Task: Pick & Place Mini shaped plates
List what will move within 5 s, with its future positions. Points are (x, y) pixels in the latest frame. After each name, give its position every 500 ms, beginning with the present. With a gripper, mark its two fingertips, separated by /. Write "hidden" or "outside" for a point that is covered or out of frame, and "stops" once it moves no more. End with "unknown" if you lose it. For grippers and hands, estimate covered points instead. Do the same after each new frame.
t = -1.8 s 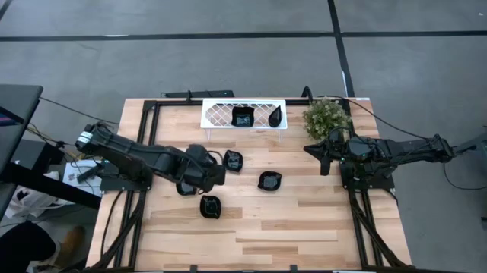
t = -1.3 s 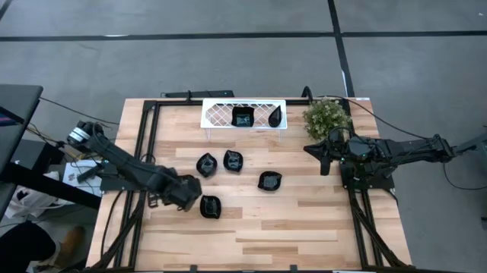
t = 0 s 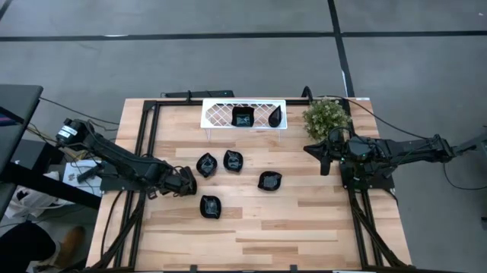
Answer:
black leaf-shaped mini plate: (186, 184) (186, 184) (183, 183) (186, 184) (188, 186) (190, 187) (195, 184) (200, 152) (204, 127) (208, 110) (213, 109)
left gripper: (186, 187)/(177, 187) (184, 187)/(177, 187) (179, 185)/(176, 185) (182, 185)/(180, 185) (184, 185)/(181, 185) (186, 186)/(183, 186) (190, 181)/(187, 182) (195, 152)/(192, 152) (198, 126)/(196, 126) (203, 108)/(201, 108) (209, 106)/(206, 107)

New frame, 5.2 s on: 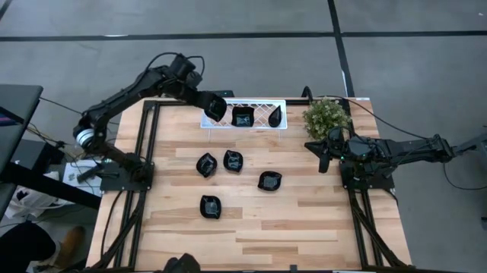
left gripper: (211, 105)/(208, 106) (212, 107)/(210, 109) (213, 108)/(210, 110) (212, 108)/(210, 109) (213, 108)/(210, 111) (214, 109)/(210, 112) (213, 107)/(209, 111) (213, 106)/(209, 109) (202, 108)/(198, 112) (195, 138)/(191, 140) (204, 160)/(198, 162)

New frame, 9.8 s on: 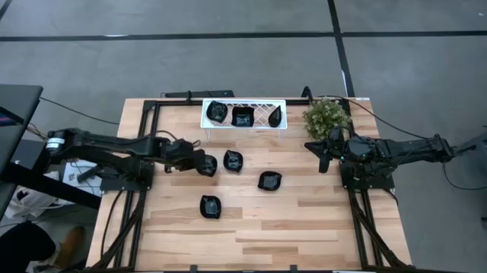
black leaf-shaped mini plate: (207, 165) (210, 155) (215, 118) (215, 109) (217, 109) stops
left gripper: (202, 163)/(199, 163) (204, 154)/(202, 155) (209, 119)/(206, 120) (210, 107)/(207, 108) (212, 107)/(209, 108) (212, 109)/(210, 110) (212, 109)/(209, 110) (212, 107)/(208, 109) (212, 107)/(206, 109) (209, 106)/(204, 109) (208, 112)/(202, 115)

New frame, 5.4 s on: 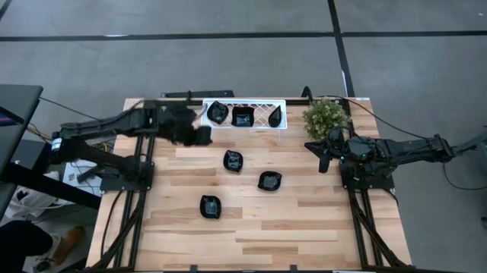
black leaf-shaped mini plate: (211, 207) (211, 207) (211, 207) (211, 207) (211, 207) (211, 207) (211, 207) (212, 207) (212, 207) (215, 203) (218, 197)
left gripper: (211, 140)/(205, 143) (205, 180)/(199, 182) (206, 192)/(199, 195) (214, 201)/(206, 203) (212, 203)/(204, 204) (209, 203)/(201, 205) (210, 205)/(201, 206) (209, 207)/(202, 207) (207, 207)/(203, 207) (209, 202)/(207, 202) (213, 196)/(211, 196)

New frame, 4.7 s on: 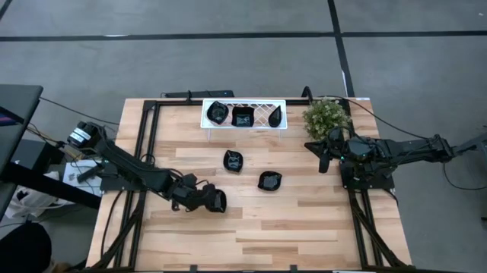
black leaf-shaped mini plate: (216, 201) (220, 195) (224, 179) (222, 144) (213, 116) (213, 107) (215, 105) (215, 104) (216, 106) (217, 109) (217, 110)
left gripper: (211, 200)/(208, 200) (215, 196)/(213, 196) (219, 181)/(217, 182) (216, 144)/(214, 145) (207, 116)/(205, 117) (207, 104)/(205, 105) (210, 101)/(208, 102) (210, 99)/(208, 101) (211, 102)/(209, 103) (212, 104)/(210, 106) (213, 106)/(211, 107)

